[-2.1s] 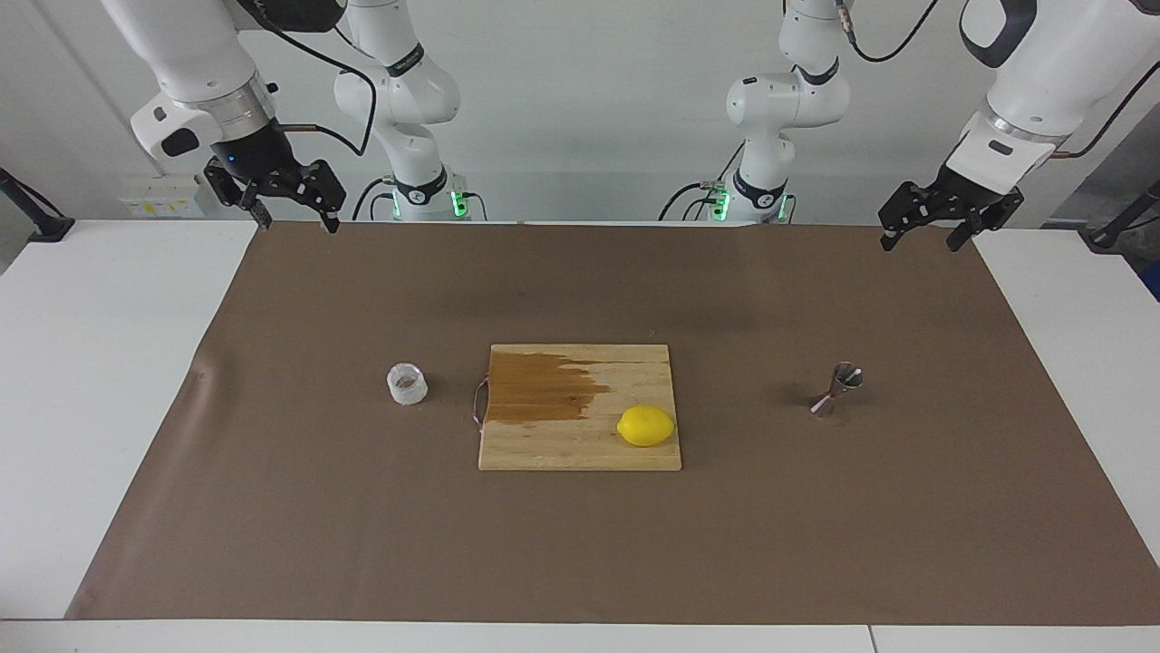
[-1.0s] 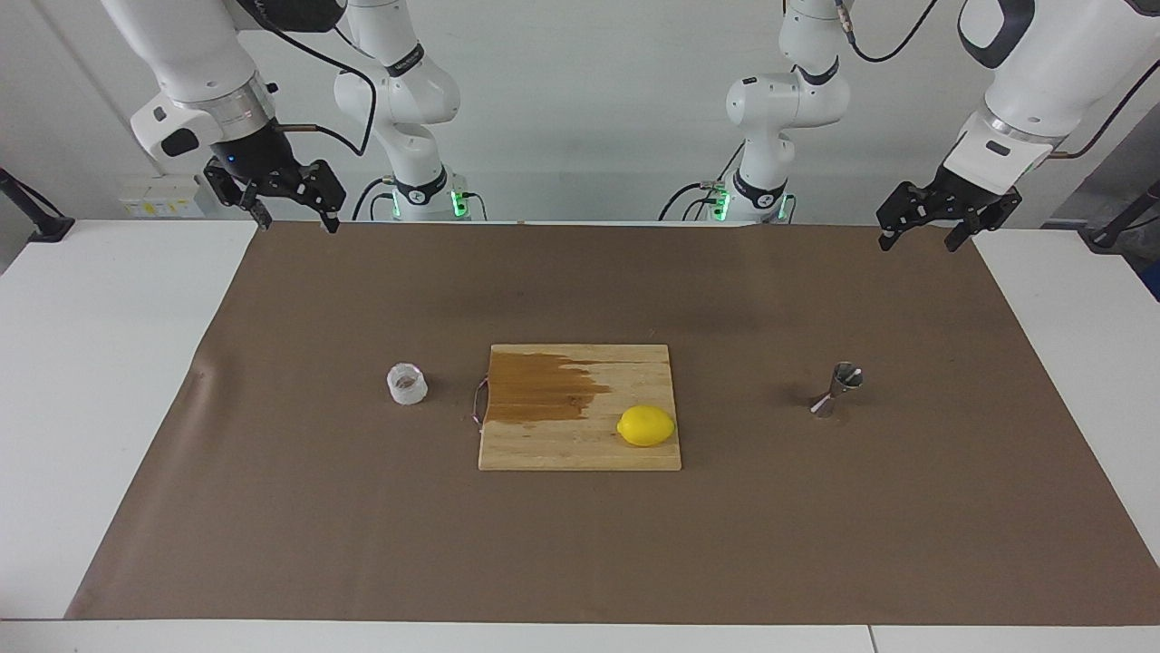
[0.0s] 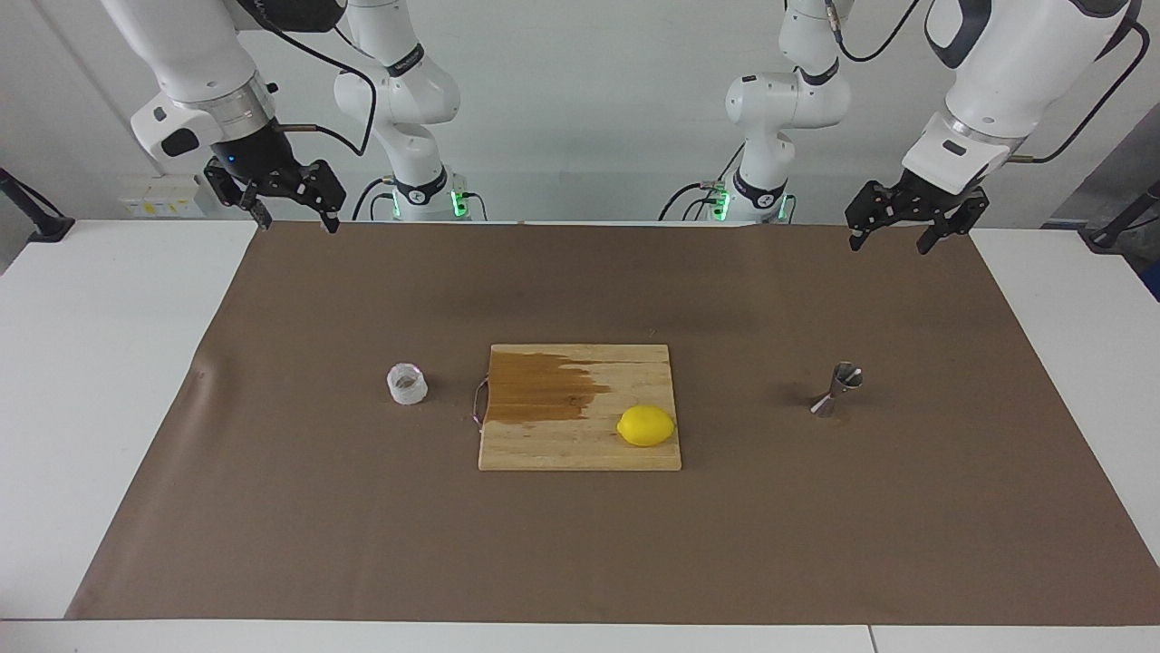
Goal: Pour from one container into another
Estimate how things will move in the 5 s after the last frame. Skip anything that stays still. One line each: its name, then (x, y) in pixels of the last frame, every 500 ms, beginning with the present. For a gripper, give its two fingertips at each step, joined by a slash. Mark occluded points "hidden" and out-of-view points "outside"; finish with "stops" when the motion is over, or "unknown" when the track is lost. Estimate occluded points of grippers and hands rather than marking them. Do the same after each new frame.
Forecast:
robot's left gripper: (859, 245)/(922, 248) (873, 265)/(930, 264) (871, 303)/(912, 298) (837, 329)/(862, 311) (847, 357)/(855, 324) (857, 376)/(859, 341) (857, 393)/(857, 356) (851, 398)/(850, 359) (844, 397)/(843, 360) stops

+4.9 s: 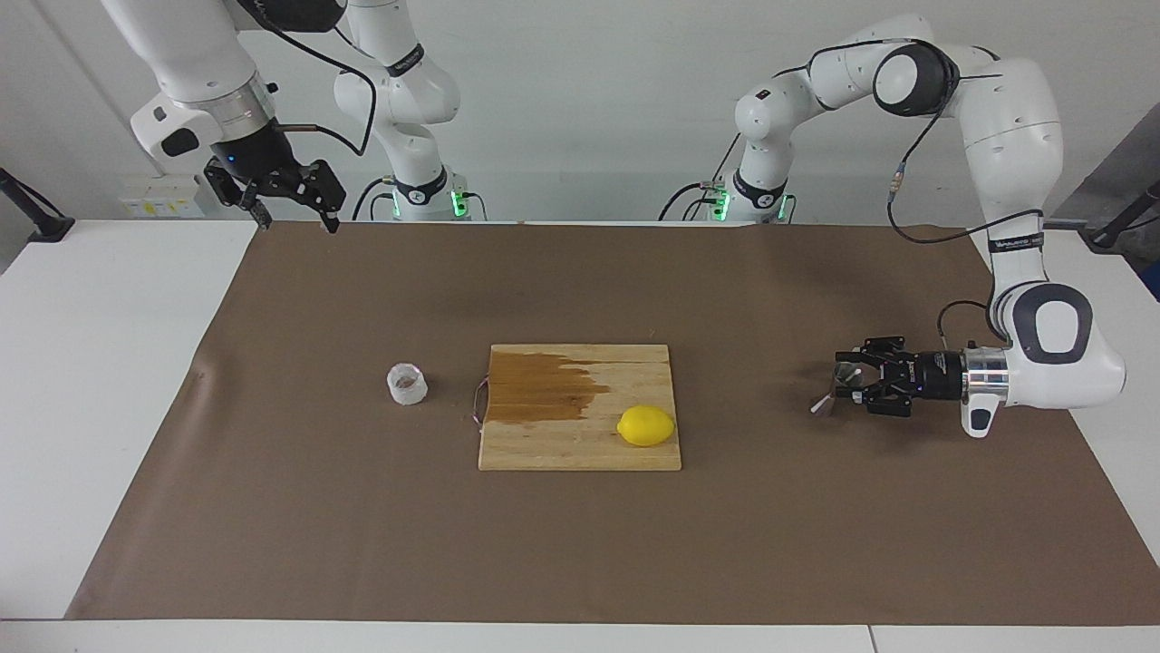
metal jigger: (836, 388) (836, 388) (836, 388) (836, 388) (836, 388) (834, 388) (830, 388) (811, 382) (735, 364) (649, 362) (594, 368)
robot's left gripper: (840, 391)/(839, 359) (838, 388)/(838, 360) (839, 387)/(838, 360) (837, 385)/(837, 361) (836, 385)/(836, 362) (836, 385)/(835, 362) (828, 383)/(827, 360) (805, 371)/(805, 347) (735, 362)/(736, 336) (645, 362)/(647, 334) (583, 375)/(581, 346)

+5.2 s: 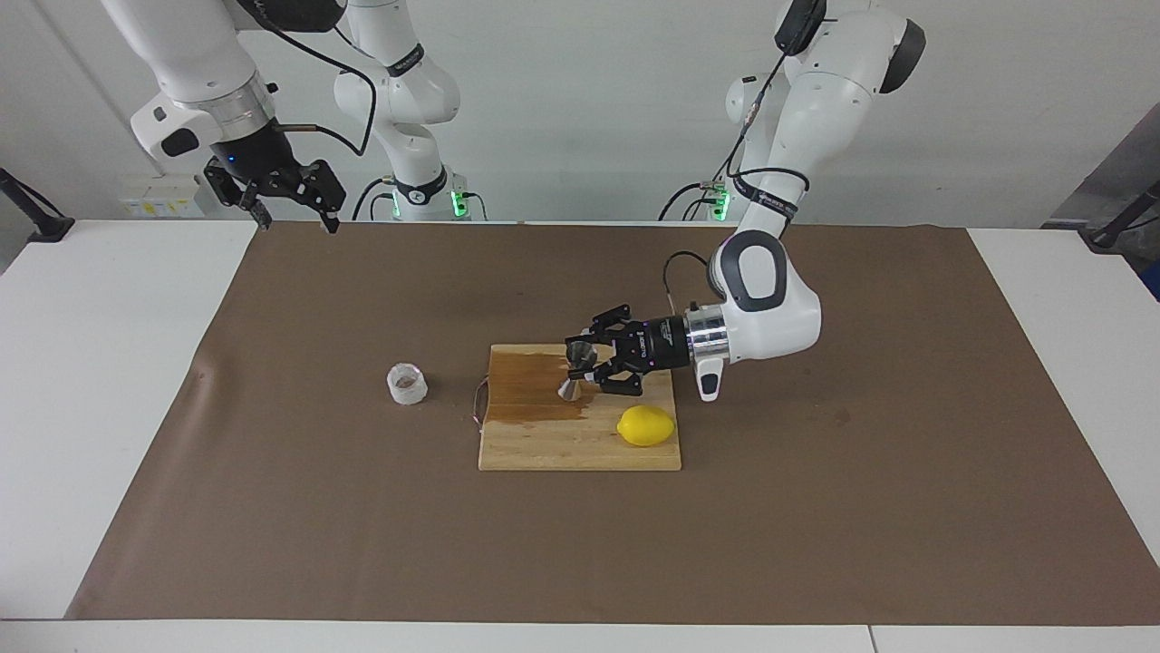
metal jigger: (576, 370) (544, 363) (538, 357) stops
robot's left gripper: (570, 375)/(567, 347) (537, 367)/(531, 341) (533, 366)/(526, 340) (529, 363)/(522, 339) (535, 369)/(525, 332) (529, 362)/(521, 320) (522, 329)/(517, 289) (574, 327)/(573, 295) (606, 330)/(629, 312) (640, 307)/(684, 302) (738, 312)/(791, 311)

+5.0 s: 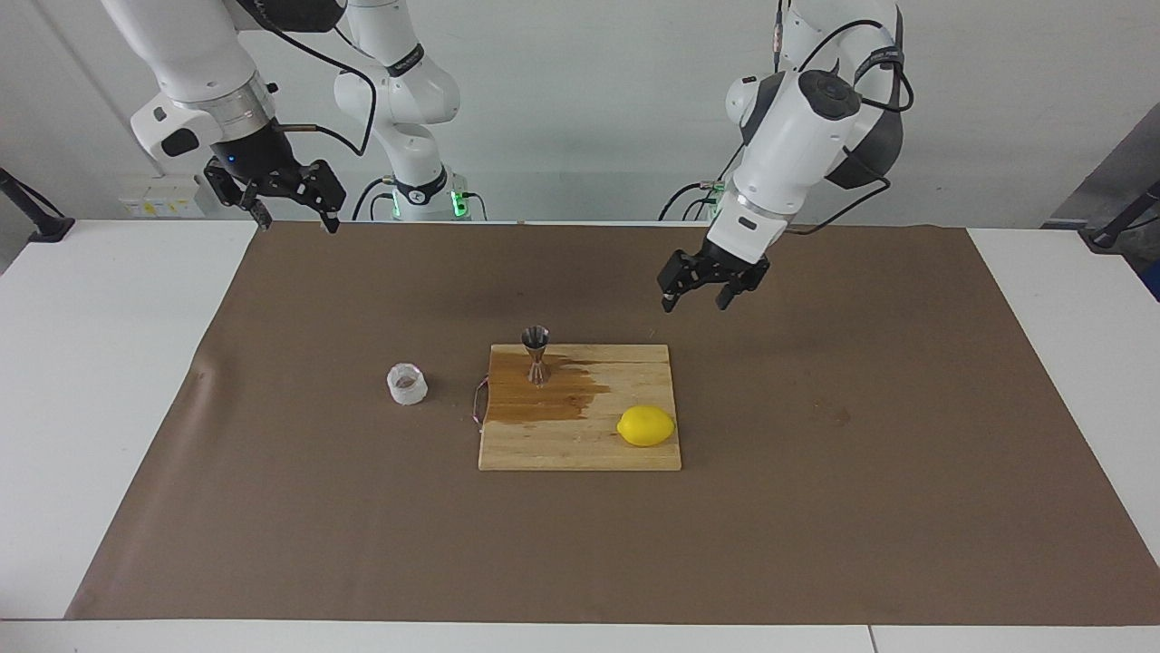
robot's left gripper: (727, 312)/(779, 311) (833, 294)/(889, 295) (876, 267)/(939, 266) (876, 257)/(939, 257) (872, 257)/(936, 256) (869, 257)/(933, 256) (872, 256)/(935, 256) (873, 254)/(936, 254) (874, 254)/(937, 253) (886, 255)/(948, 254) (892, 255)/(952, 253)
robot's right gripper: (269, 224)/(332, 227) (269, 224)/(332, 227) (270, 223)/(333, 227) (272, 200)/(336, 200) (272, 221)/(330, 193) (271, 277)/(308, 236) (328, 373)/(346, 329) (381, 408)/(395, 365) (408, 408)/(416, 366) (417, 407)/(422, 384) (434, 395)/(440, 371)

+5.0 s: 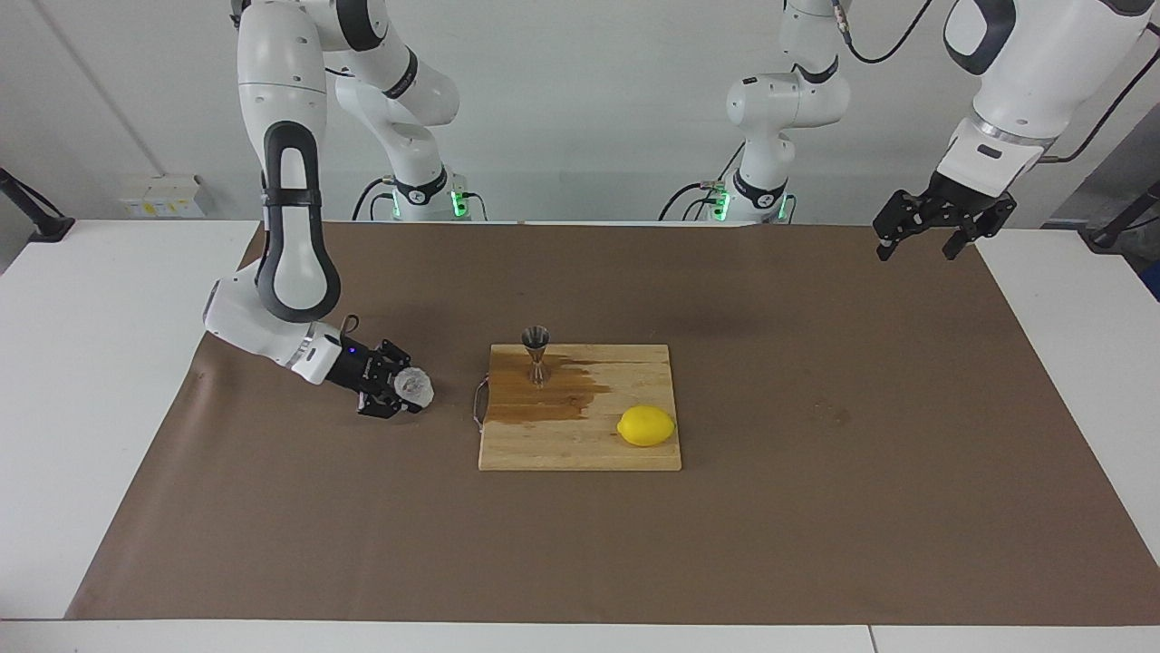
small translucent white cup: (413, 386) (467, 356) (488, 334) (503, 326) (507, 321) stops
robot's right gripper: (432, 398)/(438, 373) (475, 373)/(482, 348) (482, 355)/(490, 331) (488, 349)/(493, 327) (491, 344)/(495, 323) (497, 341)/(501, 321) (498, 341)/(501, 320) (498, 341)/(501, 320) (496, 342)/(500, 321) (493, 343)/(497, 323) (502, 346)/(507, 324)

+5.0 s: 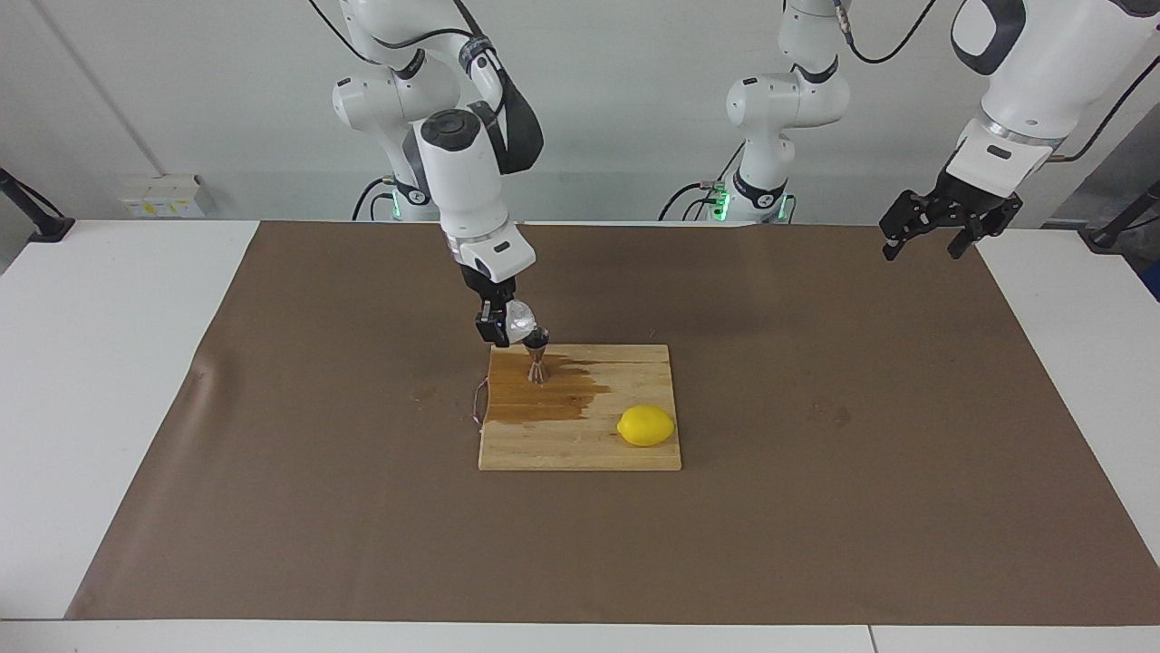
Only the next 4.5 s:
small translucent white cup: (517, 321) (479, 332) (435, 356) (409, 371) (404, 379) stops
robot's right gripper: (503, 345)/(508, 323) (452, 364)/(459, 340) (419, 389)/(427, 366) (412, 396)/(420, 374) (404, 406)/(414, 381) (388, 404)/(407, 364) (367, 383)/(396, 341) (353, 340)/(400, 314) (346, 297)/(399, 292) (282, 220)/(344, 225)

